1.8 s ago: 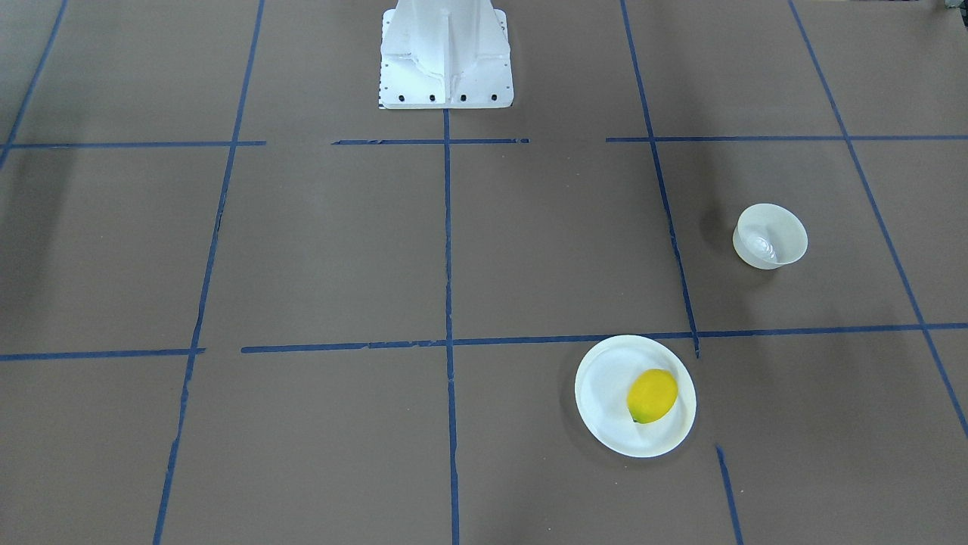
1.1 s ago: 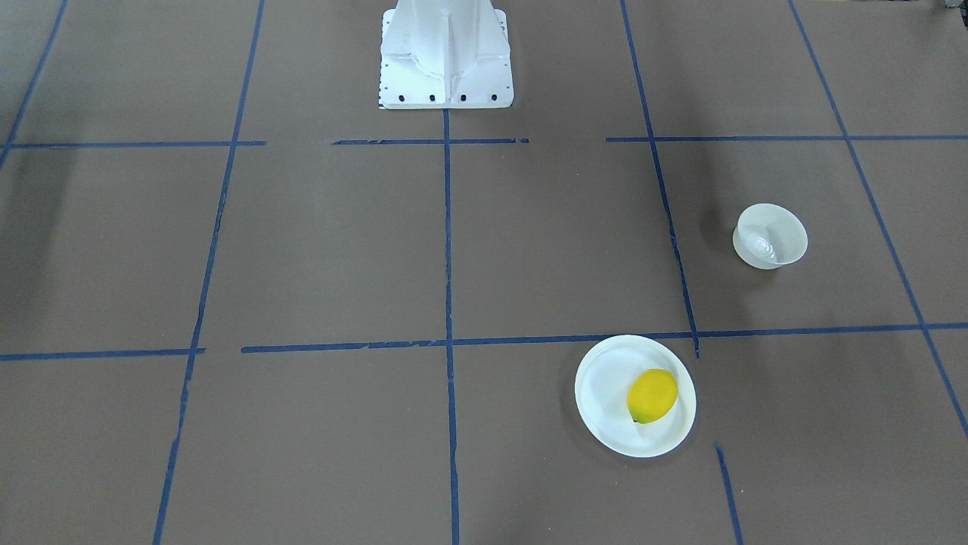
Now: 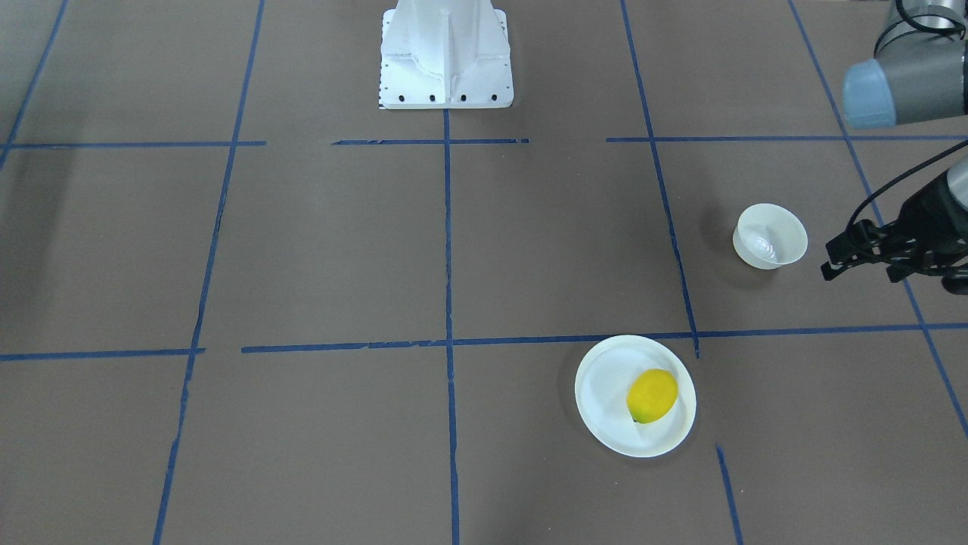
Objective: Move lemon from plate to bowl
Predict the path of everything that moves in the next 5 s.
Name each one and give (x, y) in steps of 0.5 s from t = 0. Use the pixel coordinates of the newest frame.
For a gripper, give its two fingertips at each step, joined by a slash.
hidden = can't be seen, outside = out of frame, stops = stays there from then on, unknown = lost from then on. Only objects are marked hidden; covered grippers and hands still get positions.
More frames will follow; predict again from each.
yellow lemon: (652, 395) (652, 395) (652, 395) (652, 395) (652, 395) (652, 395) (652, 398) (652, 400) (654, 402) (680, 388) (706, 375)
robot's left gripper: (888, 277)/(828, 274) (819, 283)/(758, 279) (747, 304)/(687, 304) (714, 357)/(655, 359) (698, 387)/(640, 388) (687, 394)/(630, 395) (681, 395)/(627, 396) (680, 394)/(625, 395) (671, 396)/(629, 396) (684, 404)/(641, 404) (729, 361)/(684, 362)

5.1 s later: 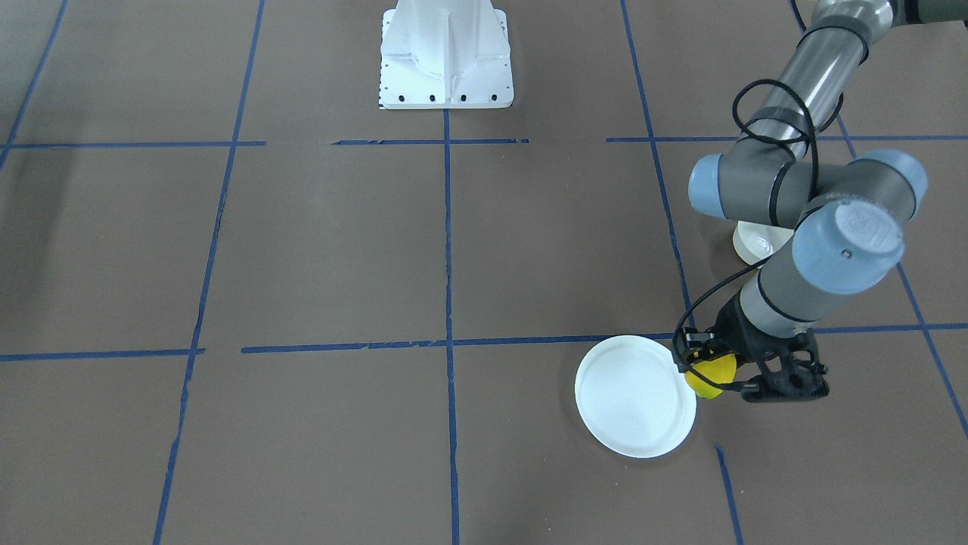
yellow lemon: (711, 372) (770, 279) (781, 236) (777, 229) (770, 232) stops
robot's left gripper: (738, 347)/(694, 348) (786, 272)/(744, 274) (792, 225)/(755, 228) (793, 214)/(757, 216) (798, 210)/(752, 213) (800, 209)/(752, 207) (879, 217)/(822, 208) outside/(940, 199) outside outside outside

